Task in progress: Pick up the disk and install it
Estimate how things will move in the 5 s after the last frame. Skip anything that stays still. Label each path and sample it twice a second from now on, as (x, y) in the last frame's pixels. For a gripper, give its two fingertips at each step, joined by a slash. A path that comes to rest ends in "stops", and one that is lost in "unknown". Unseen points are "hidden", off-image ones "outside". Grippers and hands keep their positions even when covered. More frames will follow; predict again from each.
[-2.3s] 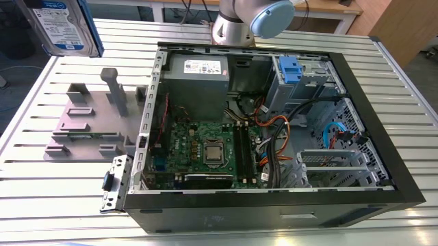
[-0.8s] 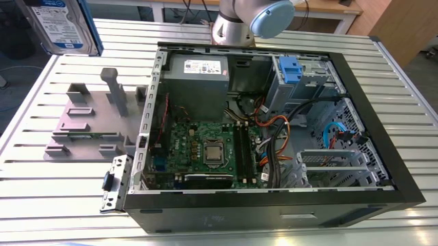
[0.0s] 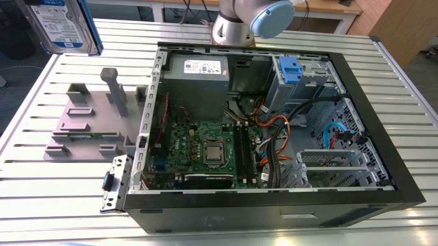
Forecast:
gripper: outside/(38, 8) outside/(38, 7) outside/(37, 6) outside/(37, 6) outside/(37, 5) outside/(36, 4) outside/(35, 3) outside/(35, 1) outside stops

